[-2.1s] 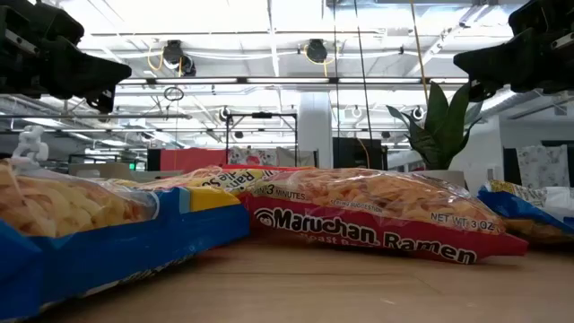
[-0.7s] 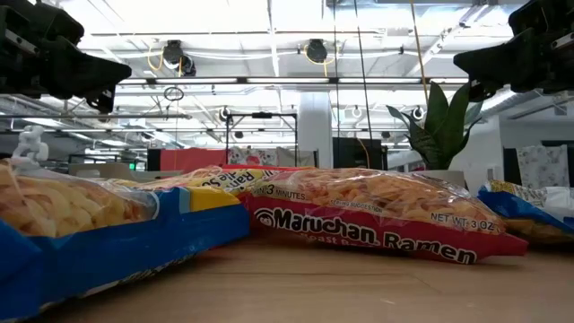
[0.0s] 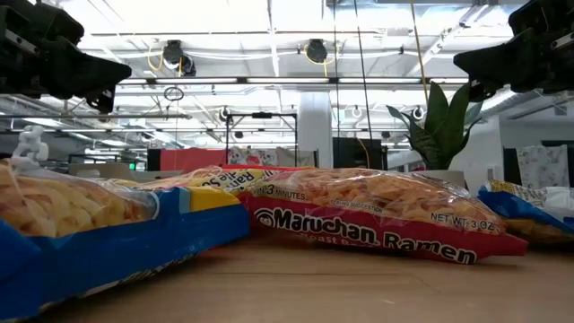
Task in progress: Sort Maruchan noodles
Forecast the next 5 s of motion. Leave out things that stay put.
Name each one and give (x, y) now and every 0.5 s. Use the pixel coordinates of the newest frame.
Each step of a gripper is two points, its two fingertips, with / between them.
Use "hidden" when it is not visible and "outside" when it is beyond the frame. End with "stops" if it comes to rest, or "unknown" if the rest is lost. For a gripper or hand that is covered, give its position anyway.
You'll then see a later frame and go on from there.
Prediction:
robot's left gripper: (131, 73)/(129, 72) (131, 73)/(129, 72) (131, 73)/(129, 72) (131, 72)/(129, 71) (132, 71)/(130, 69) (139, 34)/(138, 33) outside outside outside (234, 28)/(236, 23) (210, 85)/(213, 76)
robot's right gripper: (456, 68)/(456, 68) (456, 68)/(456, 68) (456, 68)/(456, 68) (453, 69)/(453, 69) (453, 70)/(453, 70) (453, 69)/(453, 69) (453, 68)/(453, 68) (453, 67)/(453, 67) (455, 42)/(455, 42) outside outside

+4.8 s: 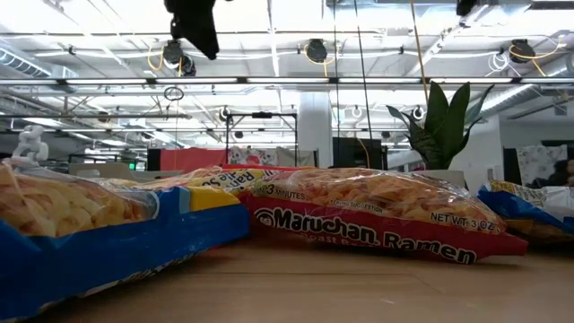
red ramen packet: (263, 181) (263, 181) (263, 181) (263, 181) (263, 181) (263, 178) (268, 160) (294, 127) (313, 74) (306, 35) (300, 11)
robot's left gripper: (215, 62)/(217, 56) (186, 127)/(188, 115) (188, 161)/(186, 149) (197, 180)/(186, 178) (202, 194)/(190, 196) (206, 201)/(202, 202) (226, 159)/(226, 159) (262, 105)/(262, 104) (278, 54)/(278, 54) (275, 21)/(275, 21) outside

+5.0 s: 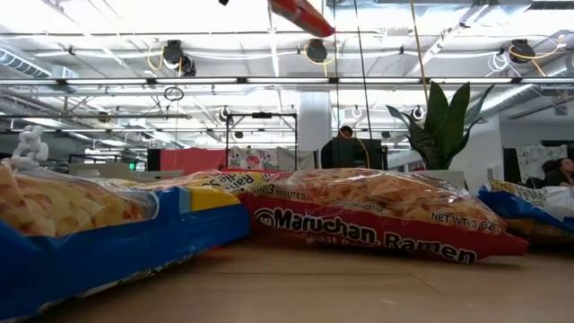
red ramen packet: (300, 11) (296, 2) (293, 1) (291, 3) (296, 3) (312, 2) (321, 2) (319, 3) (320, 24) (317, 45) (326, 84)
robot's left gripper: outside outside outside outside outside outside outside outside (224, 40)/(238, 24) (215, 46)/(228, 30) (225, 38)/(237, 18)
robot's right gripper: outside outside outside outside outside outside outside outside (324, 7)/(328, 17) (324, 29)/(330, 38) (329, 75)/(335, 83)

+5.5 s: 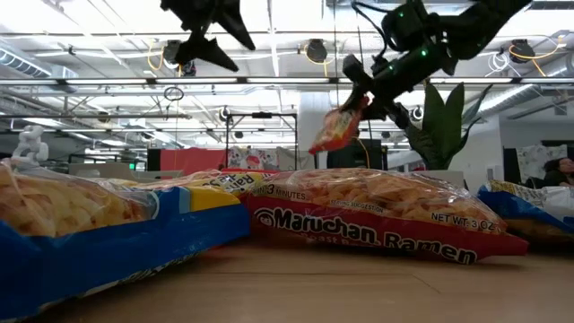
red ramen packet: (338, 128) (333, 137) (324, 151) (329, 161) (337, 168) (344, 172) (348, 174) stops
robot's left gripper: (238, 71)/(254, 52) (248, 67)/(265, 46) (247, 67)/(264, 47) (248, 75)/(266, 54) (228, 91)/(247, 73) (223, 94)/(238, 72) (212, 97)/(224, 74) (206, 92)/(212, 65) (211, 96)/(220, 75) (217, 126)/(231, 108) (231, 168)/(253, 152)
robot's right gripper: (342, 112)/(350, 119) (339, 119)/(346, 126) (326, 133)/(333, 140) (329, 144)/(340, 151) (335, 121)/(349, 132) (343, 81)/(353, 97) (337, 49)/(347, 72) (339, 32)/(349, 59) (349, 36)/(358, 64) (398, 58)/(395, 86) (428, 90)/(425, 114)

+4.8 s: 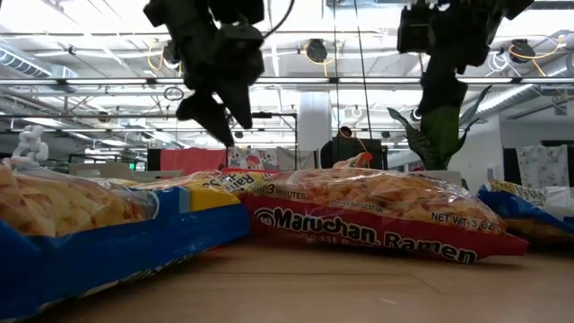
red and yellow ramen packet: (217, 202) (217, 202) (217, 202) (217, 202) (217, 202) (217, 203) (216, 204) (213, 206) (222, 191) (274, 124) (307, 73)
dark red roast beef ramen packet: (380, 215) (380, 215) (380, 215) (380, 215) (380, 215) (380, 215) (381, 215) (389, 213) (413, 214) (421, 216) (424, 217)
blue ramen packet: (531, 214) (531, 214) (531, 214) (531, 214) (531, 214) (531, 214) (531, 214) (535, 213) (545, 212) stops
robot's left gripper: (232, 147)/(249, 130) (233, 169)/(256, 154) (219, 168)/(230, 148) (179, 169)/(168, 146) (216, 157)/(211, 130) (192, 187)/(193, 172) (200, 205)/(211, 182) (212, 199)/(214, 195) (233, 162)/(233, 161) (257, 94)/(257, 94) (284, 51)/(284, 50)
robot's right gripper: (423, 88)/(420, 111) (422, 91)/(425, 115) (377, 66)/(392, 93) (377, 49)/(393, 80) (418, 43)/(418, 80) (440, 56)/(433, 89) (440, 58)/(434, 90) (429, 61)/(426, 92) (437, 53)/(432, 87) outside/(381, 39) (347, 2)/(352, 39)

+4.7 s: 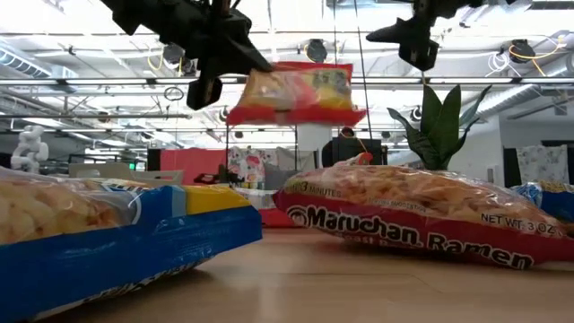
red and yellow ramen packet: (297, 94) (314, 59) (308, 29) (298, 41) (299, 40) (300, 25) (301, 23) (302, 18) (312, 38) (322, 65) (325, 101)
robot's left gripper: (272, 73)/(272, 73) (285, 44)/(286, 44) (280, 23)/(280, 23) (272, 28)/(272, 28) (270, 24)/(270, 23) (272, 10)/(272, 10) (272, 7)/(272, 7) (270, 8)/(270, 8) (267, 27)/(268, 15) (253, 71)/(260, 58) (254, 70)/(262, 56)
robot's right gripper: outside/(368, 35) (338, 6)/(347, 45) outside/(340, 33) outside/(343, 31) outside/(342, 28) (322, 5)/(330, 34) (290, 14)/(298, 43) (292, 13)/(297, 31) (298, 27)/(302, 40) (319, 77)/(325, 86) (316, 104)/(322, 112)

